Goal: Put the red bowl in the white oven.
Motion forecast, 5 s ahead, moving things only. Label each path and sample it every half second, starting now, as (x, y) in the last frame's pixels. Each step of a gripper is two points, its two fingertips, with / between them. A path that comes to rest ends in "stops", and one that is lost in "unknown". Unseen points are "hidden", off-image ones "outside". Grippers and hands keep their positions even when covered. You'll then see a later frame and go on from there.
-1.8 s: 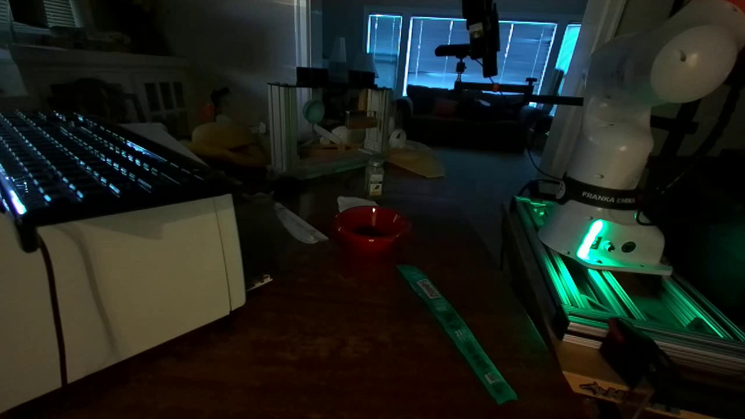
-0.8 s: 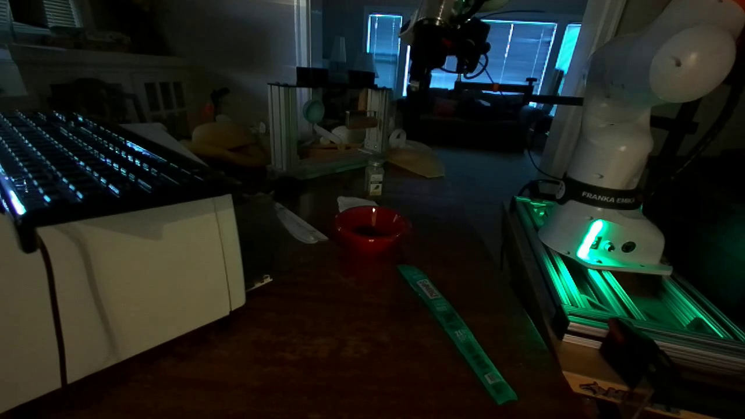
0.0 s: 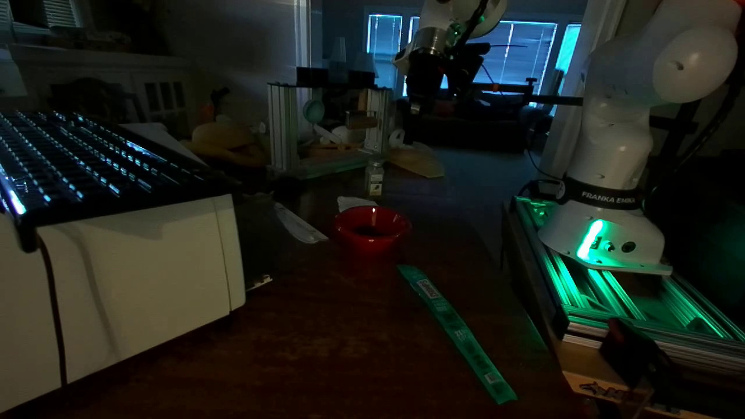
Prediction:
gripper: (408, 145)/(411, 130) (405, 173)/(410, 158) (404, 192)/(408, 178) (395, 193)/(399, 176) (392, 206)/(394, 188) (385, 217)/(386, 200) (378, 220)/(378, 203) (374, 216)/(374, 203) (373, 212)/(374, 198) (373, 206)/(373, 199) (375, 203)/(375, 202)

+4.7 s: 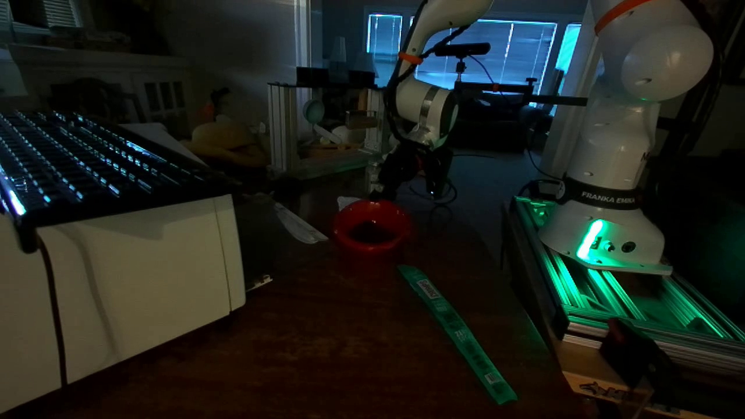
red bowl: (372, 228) (379, 224) (380, 193) (351, 160) (306, 158) (279, 165) (266, 169) (252, 173) (238, 172) (224, 181) (209, 192)
gripper: (374, 204)/(374, 202) (379, 198)/(379, 198) (385, 170)/(385, 169) (361, 138)/(361, 137) (326, 134)/(326, 133) (286, 145)/(286, 144) (281, 158)/(281, 157) (276, 152)/(276, 151) (265, 149)/(265, 148) (247, 162)/(247, 161) (229, 169)/(228, 168)

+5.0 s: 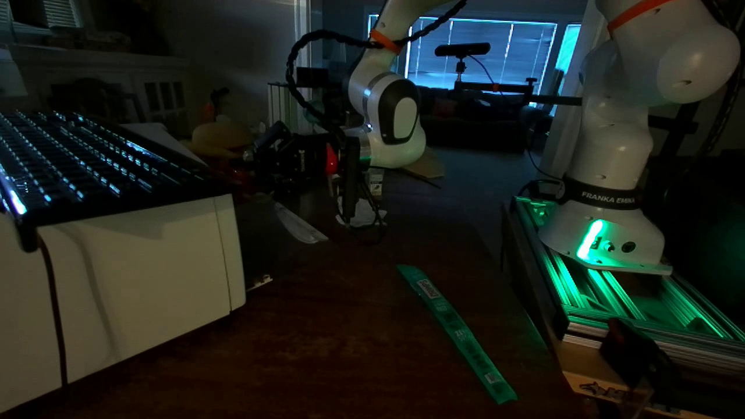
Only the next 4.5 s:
gripper: (229, 169)/(228, 168) (216, 174)/(216, 173) (209, 183)/(209, 182) (203, 190)/(202, 184) (210, 207)/(201, 169) (224, 218)/(209, 170) (243, 201)/(222, 160) (267, 167)/(244, 136) (289, 149)/(274, 131) (313, 138)/(309, 134)

